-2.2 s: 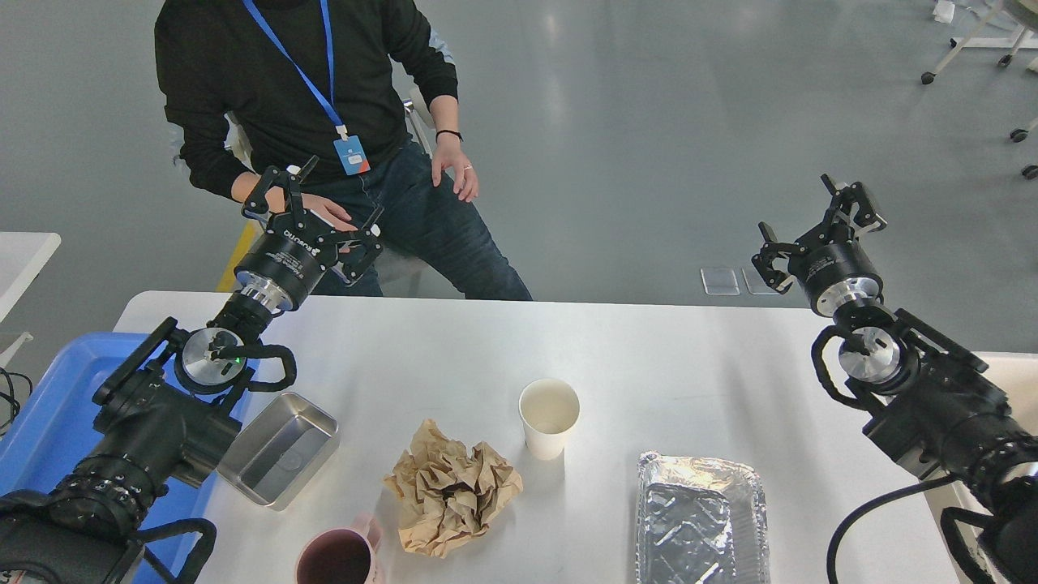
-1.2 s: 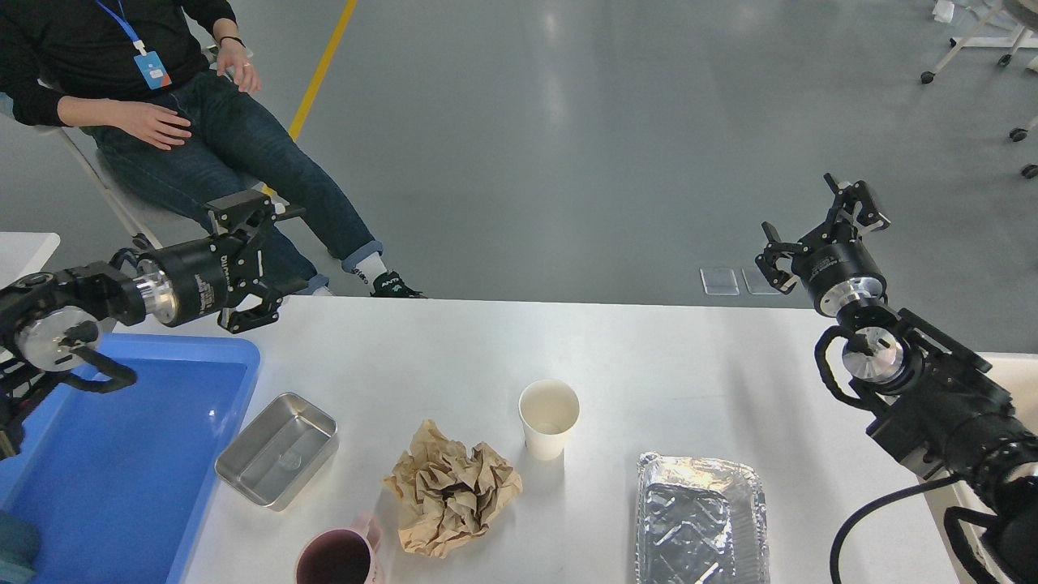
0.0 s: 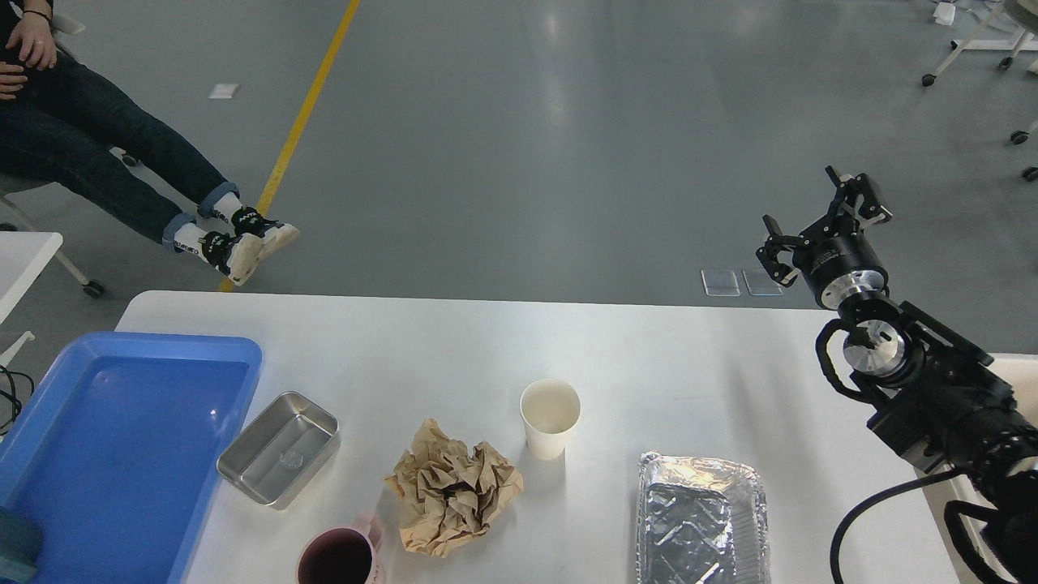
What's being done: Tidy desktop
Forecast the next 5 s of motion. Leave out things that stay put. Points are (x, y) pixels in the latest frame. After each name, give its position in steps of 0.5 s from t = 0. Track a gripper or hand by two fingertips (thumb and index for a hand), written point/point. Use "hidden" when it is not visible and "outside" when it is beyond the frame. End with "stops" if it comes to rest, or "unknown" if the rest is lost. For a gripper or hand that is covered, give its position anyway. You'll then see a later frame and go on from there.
robot's left gripper: outside outside outside outside (94, 433)/(19, 478) (243, 481)/(172, 504) (318, 506)/(250, 512) (334, 543)/(266, 539) (335, 559)/(268, 547) (312, 556)/(301, 553) (297, 544)/(297, 544)
robot's right gripper: (824, 168)/(768, 212) (824, 161)/(767, 206) (823, 158)/(766, 203) (827, 157)/(770, 202) (829, 156)/(773, 202) (841, 154)/(784, 200) (849, 152)/(791, 199) (862, 150)/(804, 197) (871, 150)/(812, 196) (884, 151)/(824, 198) (884, 154)/(824, 201)

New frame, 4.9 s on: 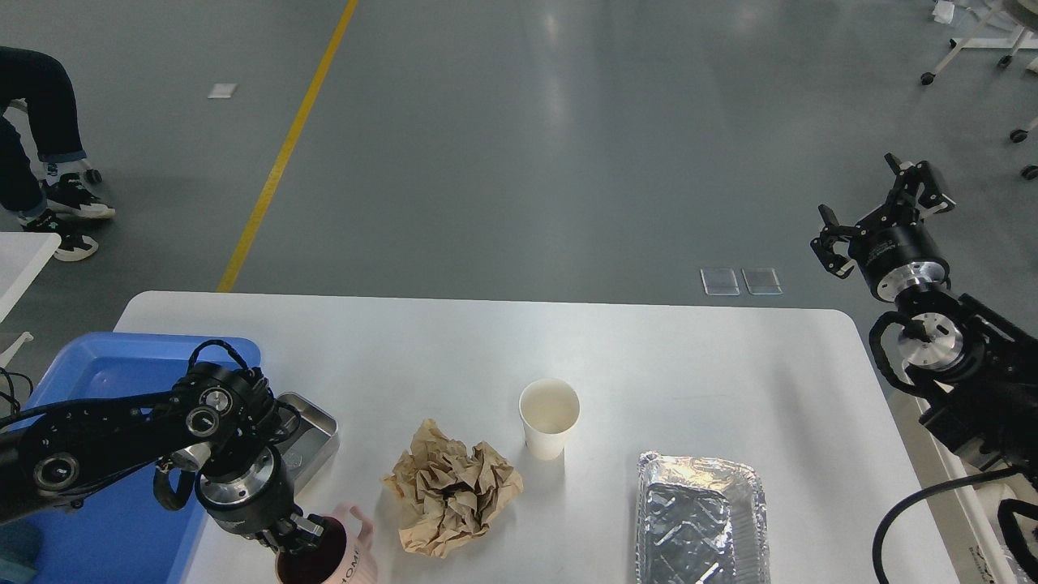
pink mug: (328, 555) (348, 536) (374, 453) (354, 336) (227, 252) (56, 191) (67, 206) (62, 269) hidden (94, 448) (73, 548)
crumpled brown paper: (451, 490) (453, 490) (474, 475) (483, 475) stops
robot's left gripper: (293, 550)/(293, 550) (318, 522)/(318, 522) (346, 437)/(346, 437) (335, 348)/(335, 348) (188, 270)/(188, 270) (4, 218)/(4, 218) (87, 229)/(87, 229) outside outside (51, 453)/(51, 453) (62, 492)/(62, 492)
robot's right gripper: (884, 154)/(824, 200) (885, 155)/(825, 202) (890, 154)/(830, 201) (899, 152)/(838, 199) (898, 145)/(836, 192) (895, 143)/(834, 191) (899, 145)/(837, 192) (907, 136)/(845, 185) stops

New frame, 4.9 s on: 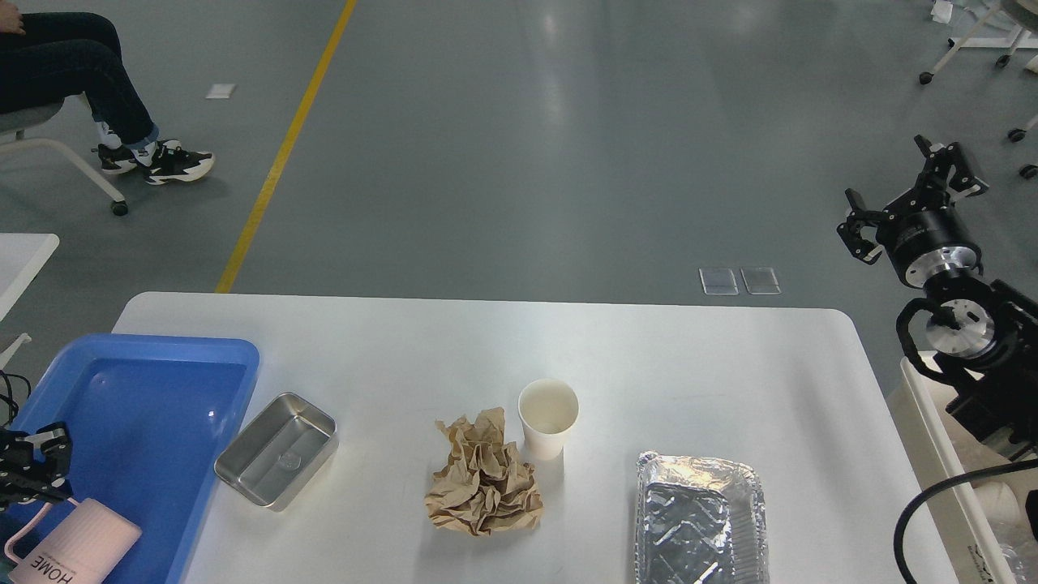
hand on the left: (13, 6)/(23, 18) (51, 0)/(61, 9) (99, 1)/(111, 10) (150, 7)/(161, 18) (184, 22)/(196, 33) (174, 55)/(193, 70) outside outside outside outside outside
hand on the right: outside outside outside outside (183, 9)/(198, 24) (231, 40)/(243, 68) (259, 71)/(267, 100) (269, 106)/(282, 142) (280, 124)/(293, 160) (279, 139)/(289, 176) (294, 146)/(296, 183)
robot's left gripper: (61, 494)/(61, 494) (83, 462)/(56, 479) (138, 395)/(87, 456) (191, 318)/(173, 387) (207, 245)/(221, 316) (214, 221)/(225, 290) (255, 139)/(280, 209) (205, 66)/(255, 134) (174, 52)/(196, 127) (154, 42)/(128, 106) (204, 90)/(176, 140)
robot's right gripper: (914, 136)/(851, 185) (912, 137)/(850, 185) (912, 137)/(849, 185) (898, 138)/(836, 186) (895, 139)/(834, 187) (883, 136)/(823, 185) (868, 142)/(810, 191) (868, 144)/(810, 192) (854, 145)/(797, 194) (854, 145)/(797, 194) (866, 149)/(809, 198)

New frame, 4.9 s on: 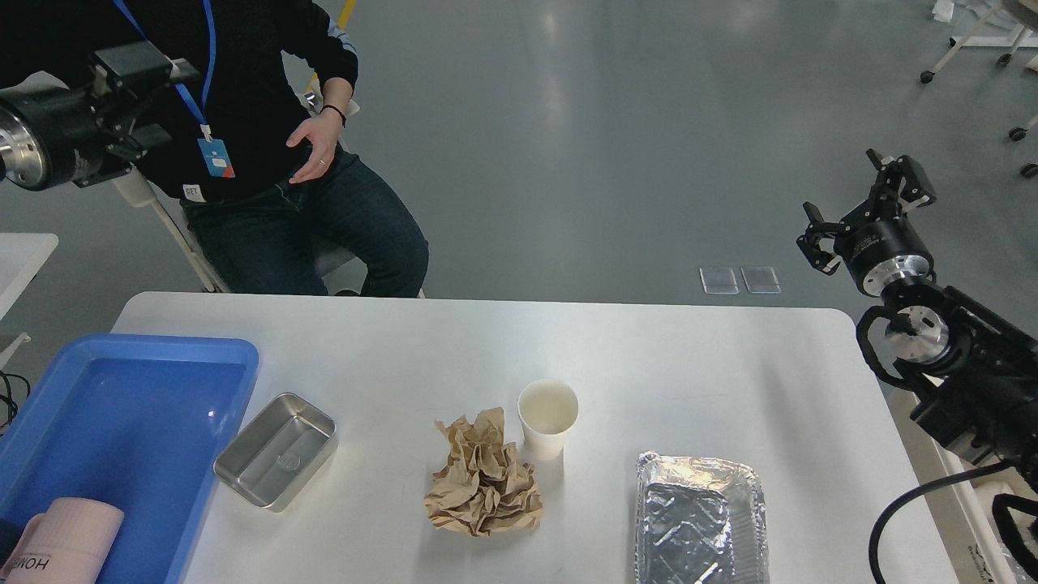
pink mug: (67, 545) (67, 545) (67, 545) (98, 531) (105, 535) (96, 553) stops
hand on the left: outside outside (92, 459)/(49, 505) (106, 475)/(68, 496) (122, 474)/(82, 496) (143, 456)/(102, 498) (227, 249)/(222, 271) (261, 130)/(275, 140) (228, 156)/(237, 169) (194, 169)/(200, 182) (174, 161)/(179, 174)
hand on the right: (289, 144)/(292, 182) (319, 156)/(318, 190) (332, 170)/(331, 199) (337, 176)/(336, 204) (336, 172)/(336, 200) (334, 156)/(334, 185) (282, 138)/(293, 156) (252, 118)/(266, 131) (269, 125)/(285, 138) (255, 133)/(277, 142) (239, 126)/(263, 134)
robot's left gripper: (173, 49)/(150, 105) (149, 197)/(108, 241) outside outside (52, 268)/outside (163, 314)/(107, 351) (230, 339)/(175, 374) (234, 359)/(180, 396) (239, 383)/(186, 421) (256, 387)/(205, 424) (271, 398)/(221, 434)
robot's right gripper: (866, 149)/(809, 198) (875, 147)/(818, 196) (876, 148)/(818, 197) (877, 153)/(819, 201) (875, 160)/(818, 208) (879, 171)/(823, 218) (879, 175)/(823, 221) (877, 175)/(821, 221) (875, 180)/(819, 226) stops

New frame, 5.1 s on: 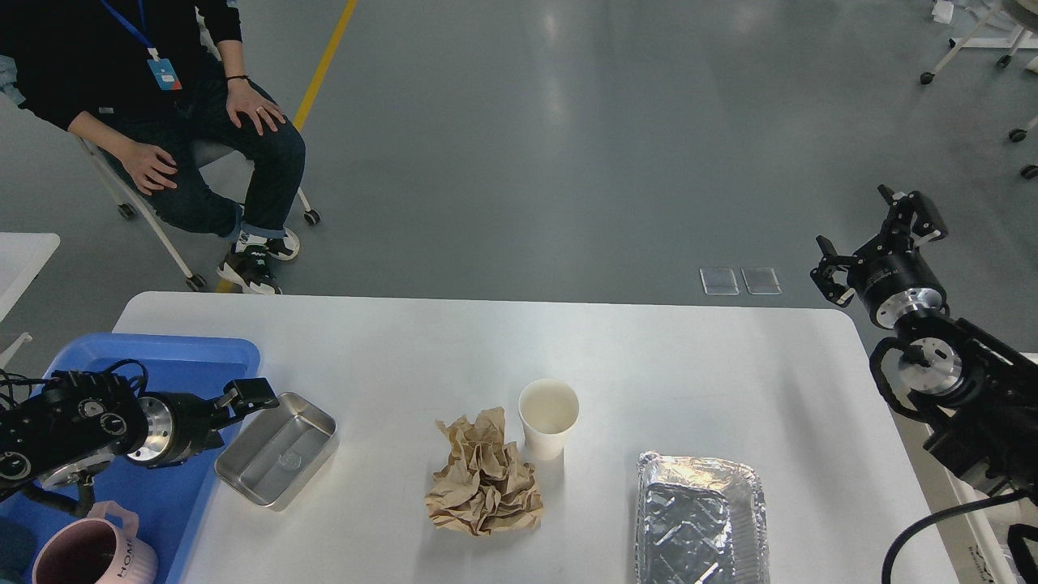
rectangular steel container: (277, 449) (285, 453) (289, 454) (289, 454) (289, 455) (293, 454) (308, 432) (312, 422) (288, 379) (119, 378) (1, 310)
robot's left gripper: (271, 400)/(220, 436) (293, 409)/(243, 443) (293, 417)/(247, 446) (280, 415)/(245, 434) (285, 417)/(254, 434) (279, 430)/(263, 439) (273, 435)/(269, 437) (273, 432)/(273, 432) (277, 378)/(277, 378) (116, 389)/(116, 389) outside
robot's right gripper: (878, 185)/(822, 231) (878, 187)/(823, 233) (879, 187)/(823, 234) (879, 187)/(824, 234) (880, 187)/(825, 234) (883, 189)/(827, 235) (882, 190)/(826, 236) (883, 190)/(827, 236) (896, 185)/(839, 232) (899, 175)/(842, 222) (907, 169)/(849, 217)

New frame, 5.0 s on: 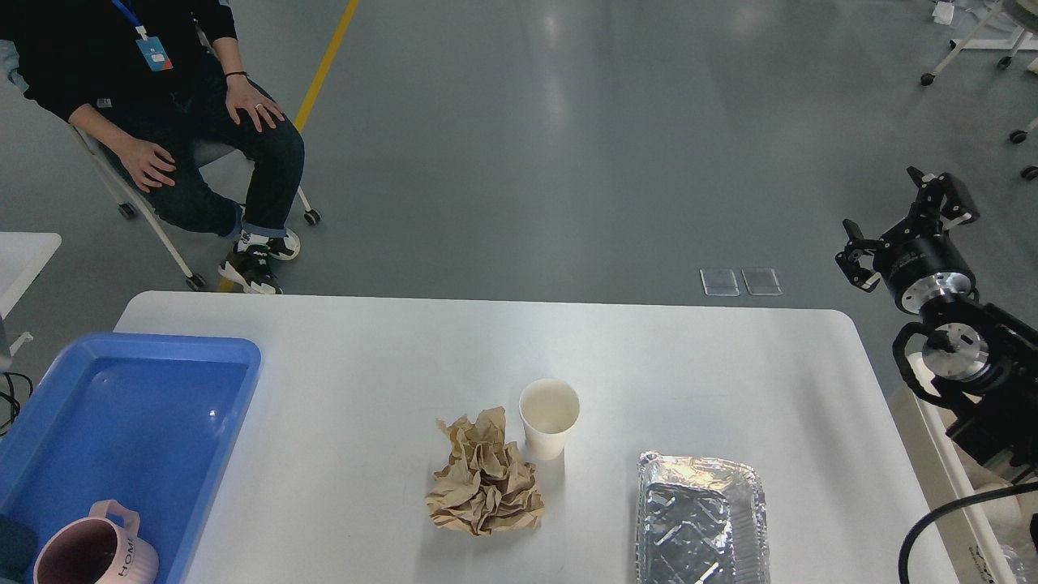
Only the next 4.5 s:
rectangular steel container: (0, 308) (32, 300) (123, 359) (122, 393) (132, 404) (154, 407) (147, 406) stops
robot's left gripper: outside outside (74, 378)/(74, 378) (85, 413)/(85, 413) (89, 429)/(87, 431) (124, 395)/(90, 446) (73, 216)/(70, 282) (241, 97)/(301, 154) (277, 157)/(344, 192) (272, 182)/(342, 204)
robot's right gripper: (907, 169)/(849, 217) (908, 166)/(849, 214) (888, 164)/(831, 211) (889, 162)/(832, 210) (883, 161)/(826, 209) (875, 163)/(819, 210) (877, 143)/(820, 192) (871, 137)/(816, 187) (858, 157)/(809, 208) (811, 166)/(778, 221)

